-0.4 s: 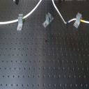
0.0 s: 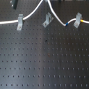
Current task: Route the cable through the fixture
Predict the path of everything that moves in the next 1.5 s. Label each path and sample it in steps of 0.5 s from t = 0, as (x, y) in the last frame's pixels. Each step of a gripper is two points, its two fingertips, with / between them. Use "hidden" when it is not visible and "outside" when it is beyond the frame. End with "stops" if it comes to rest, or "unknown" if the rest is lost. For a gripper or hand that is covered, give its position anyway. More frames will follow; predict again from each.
white cable: (51, 9) (47, 11) stops
robot gripper: (46, 1)/(47, 1) (43, 6)/(44, 6) (44, 9)/(45, 8) (45, 11)/(46, 11)

